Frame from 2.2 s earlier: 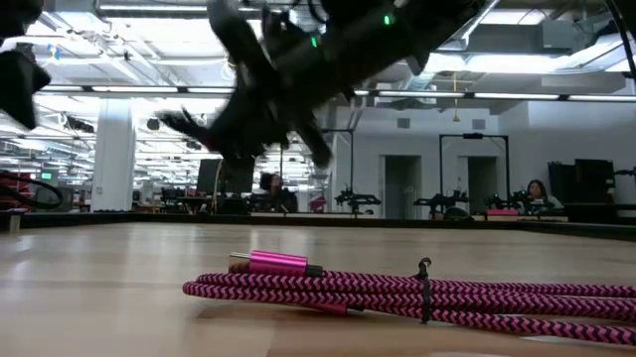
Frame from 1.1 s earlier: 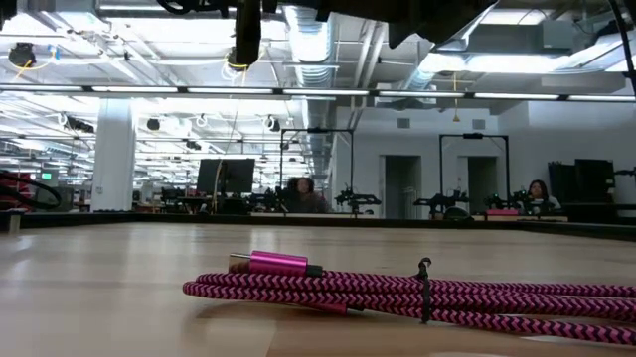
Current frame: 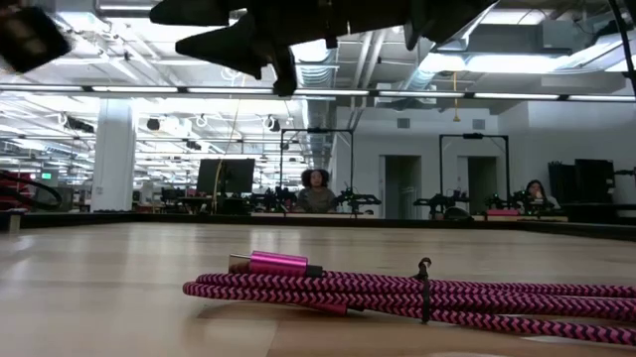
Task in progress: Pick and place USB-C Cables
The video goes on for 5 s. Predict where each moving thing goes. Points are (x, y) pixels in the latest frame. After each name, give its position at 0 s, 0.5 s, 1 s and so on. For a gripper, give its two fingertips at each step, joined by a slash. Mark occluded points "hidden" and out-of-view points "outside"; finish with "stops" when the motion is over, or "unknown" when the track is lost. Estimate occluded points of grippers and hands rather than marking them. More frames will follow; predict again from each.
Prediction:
robot's left gripper: outside outside outside outside outside outside (42, 19)/outside (76, 18)/outside (102, 5)/outside (113, 10)/outside (66, 29)/(12, 11)
robot's right gripper: (150, 15)/(176, 48) (154, 27)/(179, 55) (156, 39)/(181, 66) (157, 48)/(182, 76) (161, 58)/(186, 86) (164, 66)/(189, 93) (212, 54)/(233, 78) (222, 69)/(239, 87) (226, 76)/(242, 93) (351, 156)/(356, 165) (443, 23)/(428, 112)

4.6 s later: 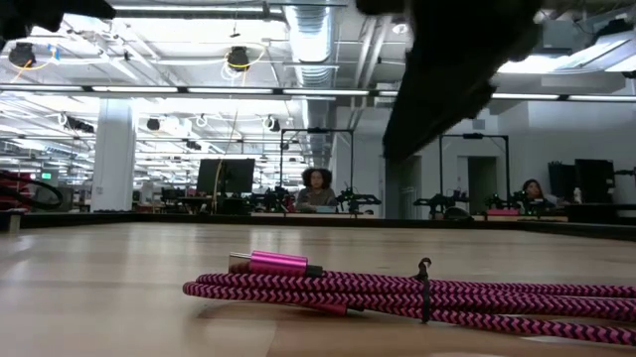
pink braided USB-C cable: (417, 296) (417, 296) (417, 296) (417, 296) (417, 296) (417, 296) (422, 297) (424, 288) (375, 227) (261, 95) (188, 14)
robot's left gripper: (112, 14)/outside (20, 25)/outside outside outside outside outside (31, 23)/outside (45, 22)/outside (70, 11)/outside (115, 41)/(103, 27) outside
robot's right gripper: (385, 157)/(388, 167) (460, 15)/(441, 112) (463, 182)/(445, 219) (526, 248)/(500, 257) (505, 260)/(491, 264) (507, 250)/(482, 257) (490, 263)/(466, 270) outside (315, 202)/(317, 203) (222, 53)/(223, 53) outside

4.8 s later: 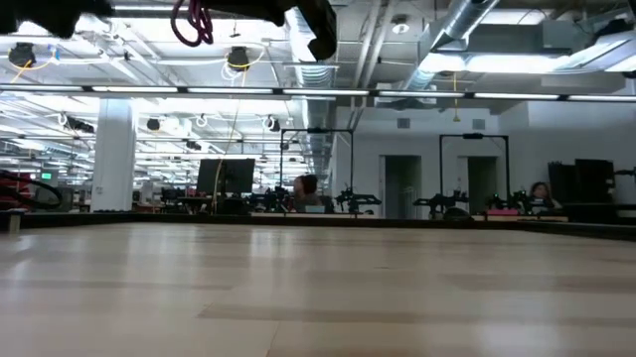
pink braided USB-C cable: (193, 16) (182, 11) (171, 6) (162, 4) (158, 9) (142, 17) (35, 25) hidden hidden hidden hidden
robot's left gripper: (110, 11)/outside outside outside outside outside outside (47, 15)/(45, 11) outside outside outside (55, 4)/outside
robot's right gripper: outside outside outside outside outside outside (234, 12)/(257, 24) (246, 6)/(272, 19) (243, 7)/(277, 23) (250, 12)/(283, 28) (420, 205)/(437, 210)

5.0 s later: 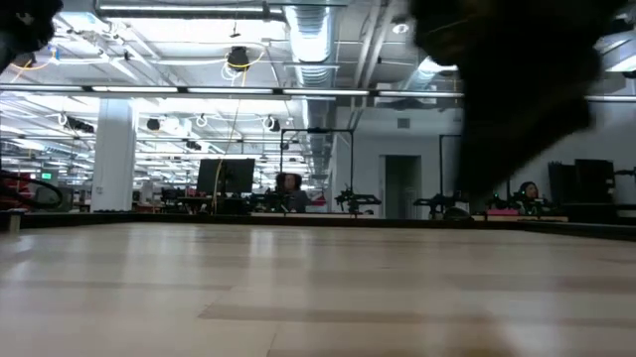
robot's left gripper: (55, 4)/outside (85, 8)/outside (123, 89)/(88, 74) (129, 78)/(95, 61) (153, 29)/(119, 1) outside outside outside outside outside outside
robot's right gripper: (420, 205)/(437, 210) outside outside outside (498, 188)/(502, 189) outside outside outside outside outside outside

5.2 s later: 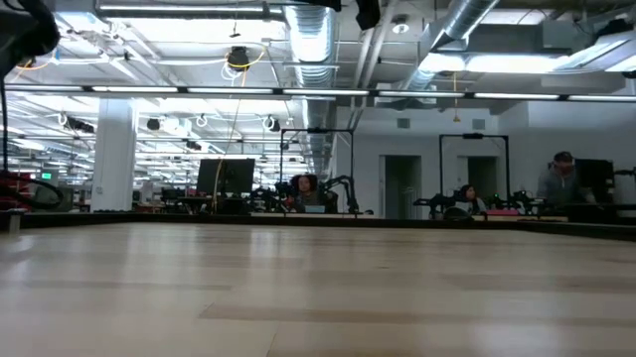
robot's left gripper: outside outside outside outside (101, 57)/(85, 40) (167, 66)/(154, 58) (186, 16)/(183, 12) (156, 25)/(156, 25) (156, 33)/(156, 33) (155, 31)/(155, 31) (162, 57)/(162, 57)
robot's right gripper: outside outside/(257, 1) outside/(258, 6) (242, 5)/(261, 22) (171, 47)/(182, 65) (195, 36)/(197, 51) outside outside (445, 23)/(444, 24) (472, 46)/(471, 47) (494, 61)/(494, 62)

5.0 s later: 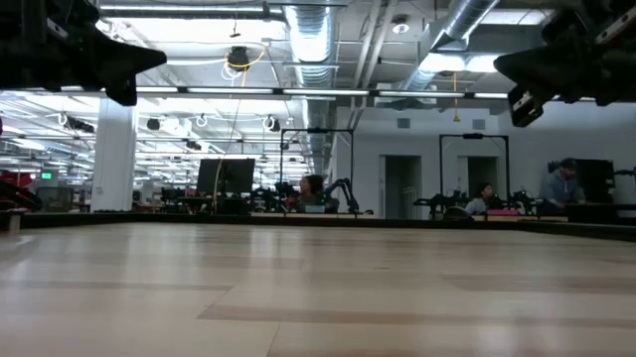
robot's left gripper: (162, 57)/(162, 57) (157, 38)/(157, 38) (158, 51)/(158, 51) (158, 75)/(158, 75) stops
robot's right gripper: (494, 61)/(494, 62) (505, 56)/(504, 57) (519, 41)/(518, 42) (513, 72)/(512, 73) (513, 83)/(512, 84) stops

